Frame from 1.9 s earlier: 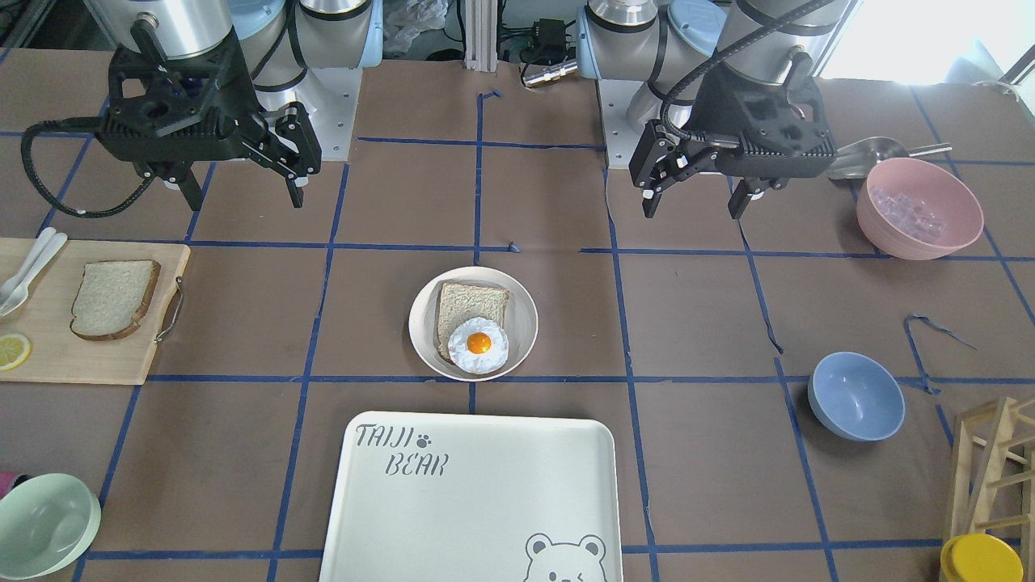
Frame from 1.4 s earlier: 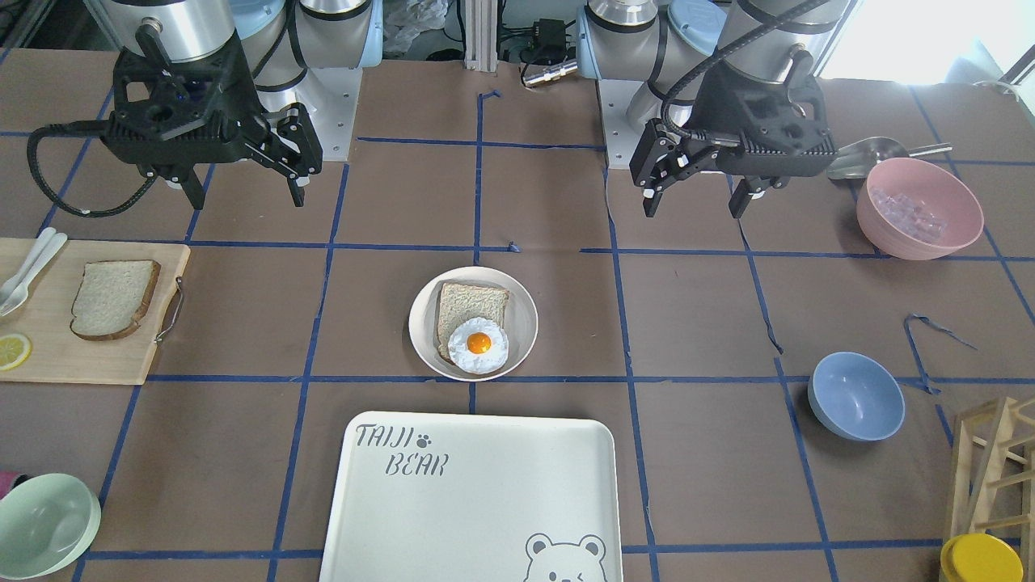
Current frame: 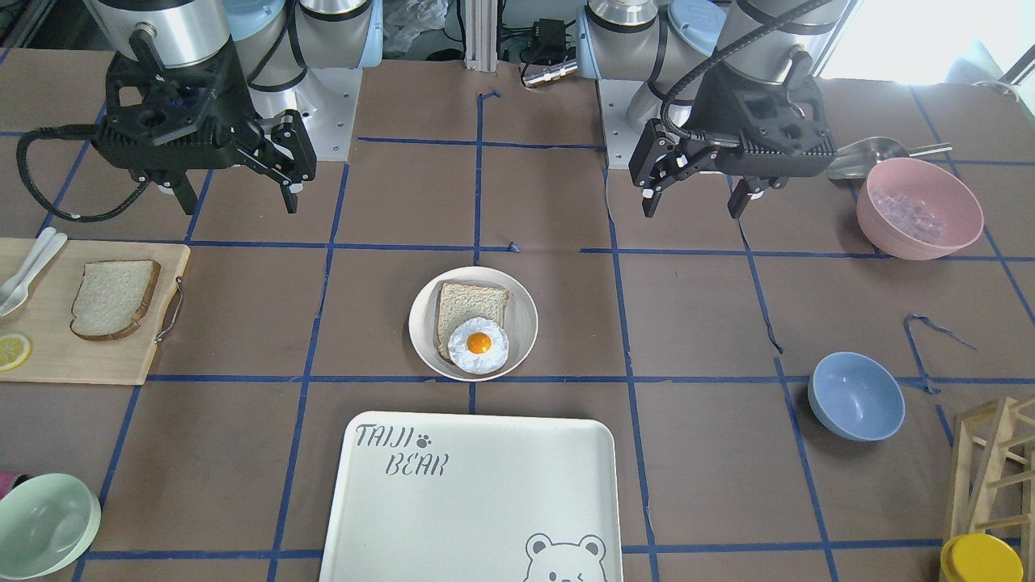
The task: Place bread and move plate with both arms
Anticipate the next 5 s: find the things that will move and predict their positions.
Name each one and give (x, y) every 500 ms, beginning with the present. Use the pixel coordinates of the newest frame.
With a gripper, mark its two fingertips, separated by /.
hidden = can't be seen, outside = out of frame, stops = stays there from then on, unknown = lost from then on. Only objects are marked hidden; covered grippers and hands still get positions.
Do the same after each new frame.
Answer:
robot's right gripper: (290, 208)/(198, 209) (289, 208)/(198, 209) (269, 214)/(178, 212) (166, 251)/(85, 235) (153, 295)/(88, 277) (166, 301)/(107, 287) (157, 301)/(104, 288) (155, 300)/(106, 289) (147, 299)/(111, 290) (142, 299)/(120, 294) (129, 294)/(120, 292)

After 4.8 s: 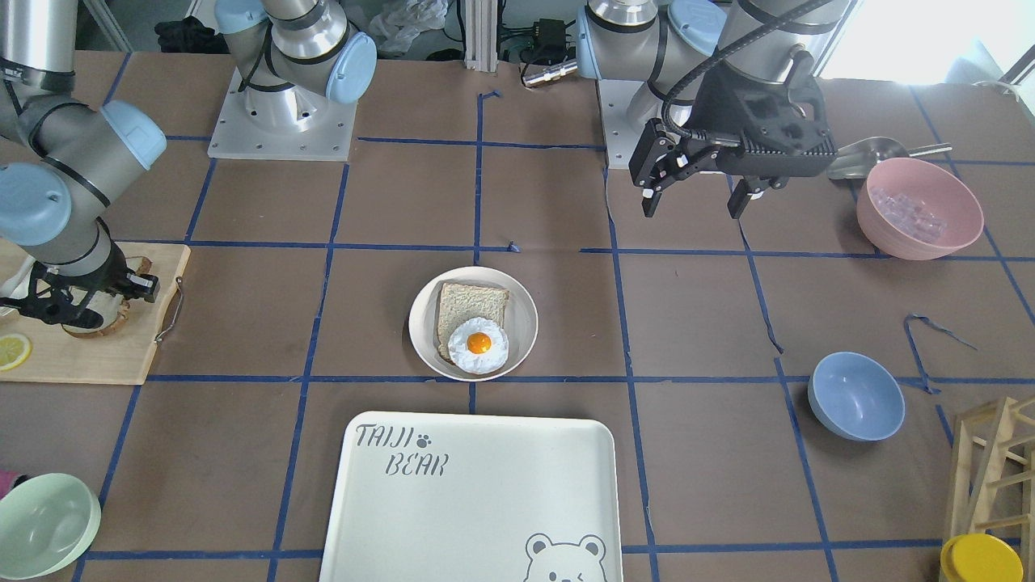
plain bread slice: (107, 297) (123, 304) (140, 310) (157, 317) (362, 294) (407, 295) (431, 299) (444, 304) (453, 309) stops
robot's right gripper: (132, 295)/(123, 294) (119, 287)/(110, 285) (102, 281)/(93, 279) (170, 286)/(161, 284) (387, 264)/(380, 261) (443, 259)/(436, 256) (454, 274)/(447, 271) (462, 285)/(455, 283) (474, 293)/(451, 284) (489, 304)/(432, 284) (431, 329)/(358, 314)

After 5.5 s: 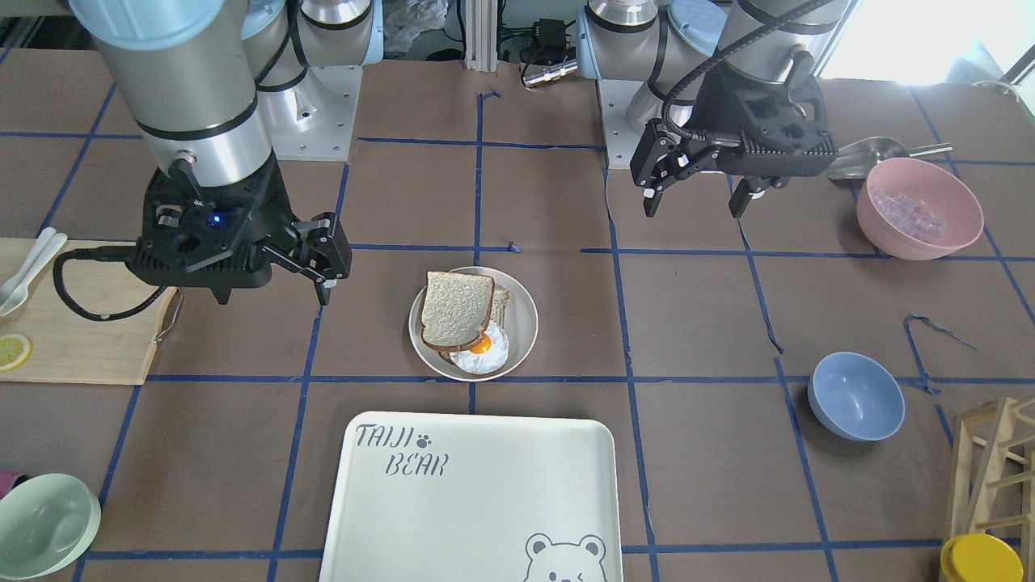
plain bread slice: (458, 310) (458, 310) (458, 310) (458, 310) (458, 310) (458, 310) (458, 310) (458, 310) (459, 318) (460, 327) (461, 372)
round white plate: (474, 323) (474, 323) (474, 323) (474, 323) (474, 323) (474, 323) (474, 323) (474, 323) (476, 331) (478, 340) (480, 385)
bread slice with egg topping: (472, 318) (472, 318) (472, 318) (472, 318) (472, 318) (472, 318) (472, 318) (472, 318) (474, 326) (476, 335) (478, 379)
fried egg: (479, 344) (479, 344) (479, 344) (479, 344) (479, 344) (479, 344) (479, 344) (479, 344) (482, 353) (486, 362) (489, 409)
robot's left gripper: (729, 211)/(651, 210) (730, 209)/(651, 207) (729, 204)/(651, 203) (728, 203)/(650, 202) (706, 238)/(634, 239) (630, 303)/(572, 307) (571, 318)/(522, 320) (549, 318)/(518, 317) (538, 317)/(527, 316) (534, 323)/(531, 322) (537, 359)/(535, 359)
robot's right gripper: (327, 300)/(237, 298) (316, 250)/(223, 256) (312, 201)/(220, 210) (313, 200)/(221, 208) (314, 202)/(223, 211) (313, 205)/(222, 213) (300, 210)/(208, 217) stops

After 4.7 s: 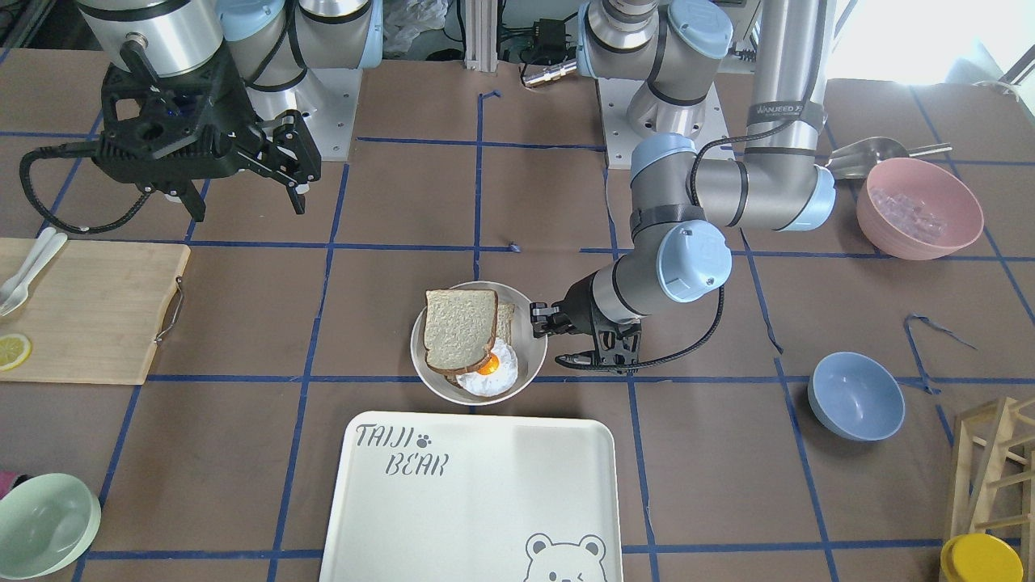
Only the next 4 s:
plain bread slice: (461, 330) (461, 391) (461, 452) (462, 484) (463, 493) (465, 501) stops
round white plate: (479, 343) (481, 404) (483, 466) (484, 498) (485, 504) (486, 510) stops
bread slice with egg topping: (477, 338) (478, 398) (480, 459) (481, 490) (483, 496) (484, 503) stops
fried egg: (487, 365) (491, 430) (495, 494) (498, 527) (501, 534) (505, 540) stops
robot's left gripper: (535, 330)/(533, 329) (540, 380)/(537, 380) (544, 451)/(541, 451) (544, 475)/(542, 475) (551, 482)/(546, 483) (600, 445)/(549, 454) (665, 320)/(598, 328) (726, 210)/(650, 214) (724, 185)/(650, 187)

